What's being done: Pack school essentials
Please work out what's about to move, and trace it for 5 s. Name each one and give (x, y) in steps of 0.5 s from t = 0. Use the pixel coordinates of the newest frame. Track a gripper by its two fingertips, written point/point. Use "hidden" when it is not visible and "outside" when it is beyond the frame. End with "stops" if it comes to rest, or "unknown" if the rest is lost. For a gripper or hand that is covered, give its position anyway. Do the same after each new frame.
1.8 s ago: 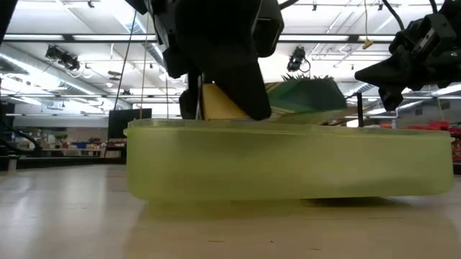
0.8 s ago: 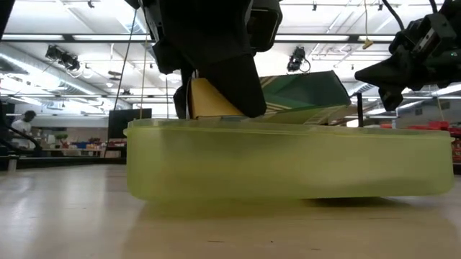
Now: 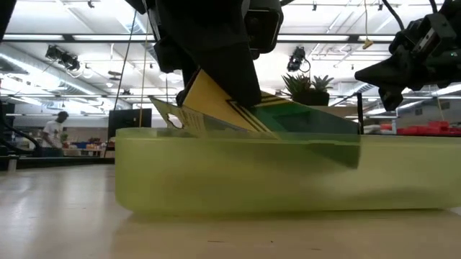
yellow and green crayon box: (265, 123) (265, 142) (243, 187) stops
robot's left gripper: (237, 156)/(249, 103) (236, 157)/(248, 94) (230, 117)/(238, 60) (140, 110)/(72, 71) (108, 104)/(14, 74) (20, 133)/outside outside outside outside outside outside

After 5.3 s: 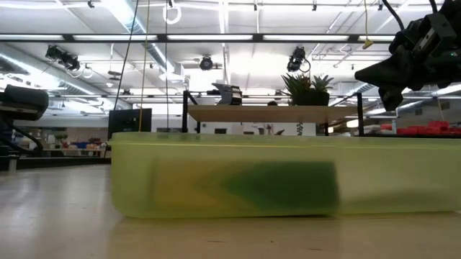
green-handled scissors: hidden hidden hidden hidden hidden (83, 50) (181, 93) (226, 126) (227, 140) stops
robot's left gripper: outside outside outside outside outside (64, 83)/(45, 75) (188, 107)/(192, 101) (190, 133)/(197, 130) (181, 134)/(194, 128) (205, 99)/(211, 90) (175, 87)/(178, 81)

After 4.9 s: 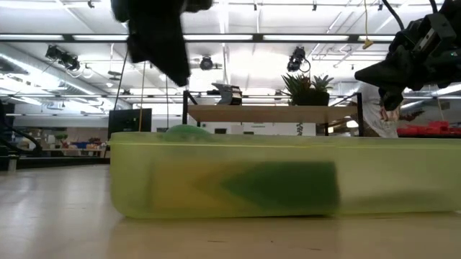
robot's left gripper: (185, 87)/(188, 79) (155, 75)/(155, 75) (145, 72)/(145, 72) (137, 40)/(137, 40) (124, 35)/(124, 35) (131, 67)/(129, 66) (124, 97)/(123, 96) stops

